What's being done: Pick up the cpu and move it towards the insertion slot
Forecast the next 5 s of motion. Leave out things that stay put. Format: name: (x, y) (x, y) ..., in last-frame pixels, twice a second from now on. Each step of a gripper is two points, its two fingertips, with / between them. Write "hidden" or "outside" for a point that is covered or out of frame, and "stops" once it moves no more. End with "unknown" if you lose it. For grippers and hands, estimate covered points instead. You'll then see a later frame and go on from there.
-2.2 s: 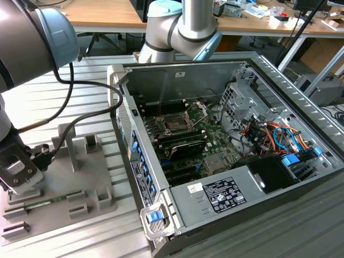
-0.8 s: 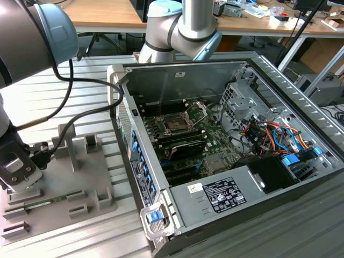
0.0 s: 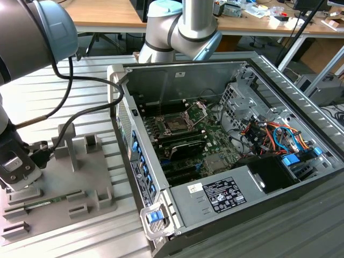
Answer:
square silver CPU: (23, 184) (22, 183) (21, 182) (21, 182) (20, 181) (20, 180) (19, 179) (18, 178) stops
gripper: (34, 178)/(9, 184) (34, 177)/(8, 184) (34, 177)/(8, 183) (33, 176)/(7, 183) (33, 176)/(7, 182) (32, 175)/(6, 182) (32, 174)/(6, 181) (32, 174)/(5, 180) (31, 173)/(4, 180) stops

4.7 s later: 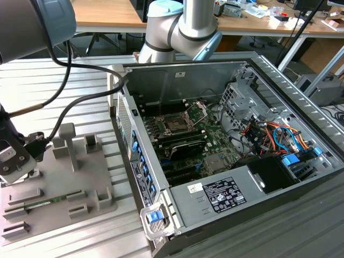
square silver CPU: (17, 177) (17, 176) (16, 175) (15, 174) (15, 173) (14, 173) (13, 172) (13, 171) stops
gripper: (30, 172)/(3, 179) (30, 171)/(3, 178) (29, 171)/(2, 177) (29, 170)/(2, 177) (29, 170)/(1, 176) (28, 169)/(0, 175) (28, 168)/outside stops

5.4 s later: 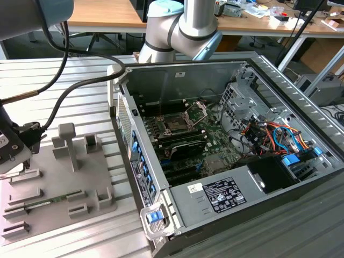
square silver CPU: (11, 169) (11, 168) (10, 168) (10, 167) (10, 166) (9, 165) (9, 165) (9, 164) stops
gripper: (26, 166)/outside (26, 165)/outside (25, 164)/outside (25, 164)/outside (25, 163)/outside (24, 163)/outside (24, 162)/outside (24, 161)/outside stops

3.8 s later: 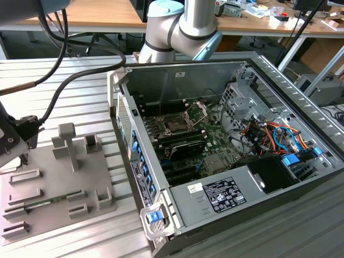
square silver CPU: (9, 164) (8, 163) (8, 162) (7, 162) (6, 161) (6, 160) (6, 158) (5, 157) (4, 157) stops
gripper: (23, 161)/outside (23, 160)/outside (23, 160)/outside (22, 159)/outside (21, 158)/outside (21, 157)/outside (20, 156)/outside (20, 155)/outside stops

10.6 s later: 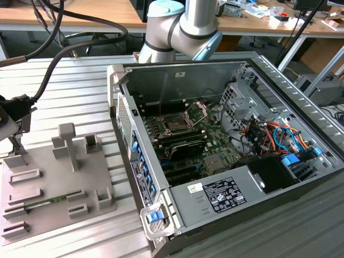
gripper: (16, 147)/outside (15, 146)/outside (15, 146)/outside (15, 145)/outside (15, 145)/outside (14, 144)/outside (14, 143)/outside (14, 142)/outside stops

